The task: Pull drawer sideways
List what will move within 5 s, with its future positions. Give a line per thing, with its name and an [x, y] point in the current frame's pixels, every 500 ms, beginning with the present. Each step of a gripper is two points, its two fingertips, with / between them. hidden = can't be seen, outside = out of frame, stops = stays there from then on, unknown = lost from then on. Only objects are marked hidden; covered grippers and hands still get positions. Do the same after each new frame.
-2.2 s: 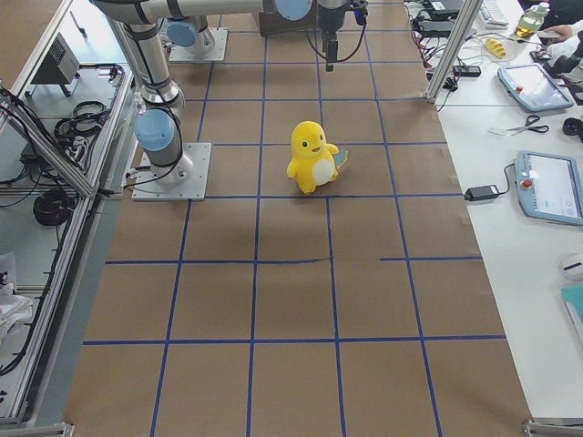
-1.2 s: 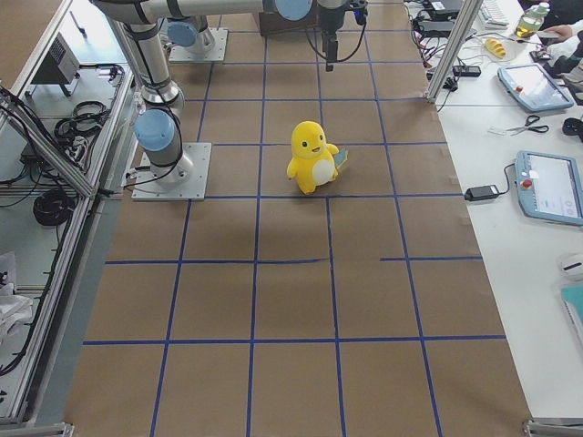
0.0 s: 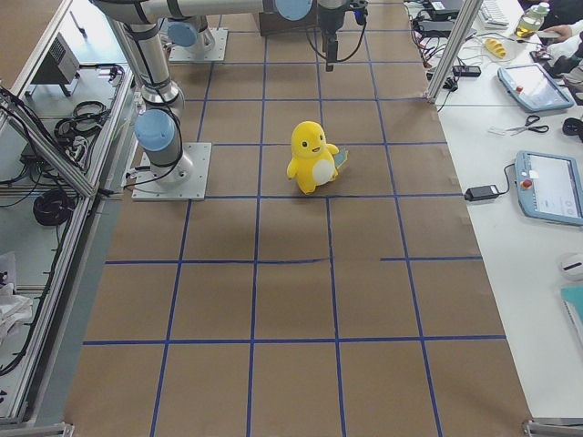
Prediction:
robot's left gripper: outside/[300, 2] outside/[295, 15] outside/[297, 13] outside/[296, 10] outside/[296, 10] outside/[295, 9] outside/[295, 6] outside/[297, 2] stops

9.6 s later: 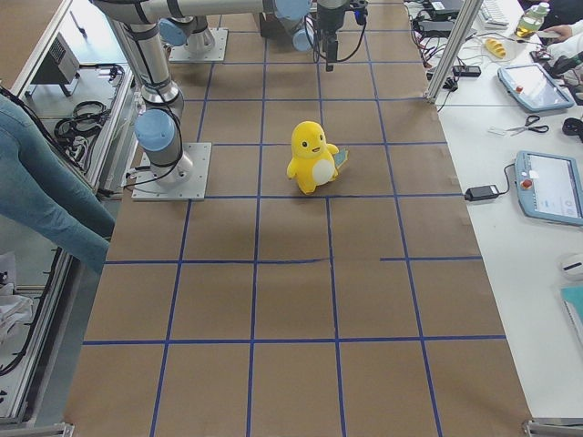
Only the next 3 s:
robot's left gripper: [305, 7]/[304, 12] [306, 5]/[303, 14] outside/[301, 19] outside/[301, 21] outside/[298, 10] outside/[292, 1] outside

